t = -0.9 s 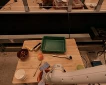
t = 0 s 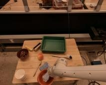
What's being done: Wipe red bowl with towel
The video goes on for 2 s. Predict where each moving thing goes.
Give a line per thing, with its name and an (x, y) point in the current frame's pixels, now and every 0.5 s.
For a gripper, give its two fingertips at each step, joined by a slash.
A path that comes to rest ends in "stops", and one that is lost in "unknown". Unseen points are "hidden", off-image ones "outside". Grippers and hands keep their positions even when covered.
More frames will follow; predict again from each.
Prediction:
light blue towel: (47, 75) (43, 76) (40, 77) (41, 79) (45, 79)
robot's right gripper: (49, 74)/(49, 73) (45, 73)/(44, 73) (42, 78)/(42, 77) (43, 82)/(42, 81) (48, 81)/(47, 80)

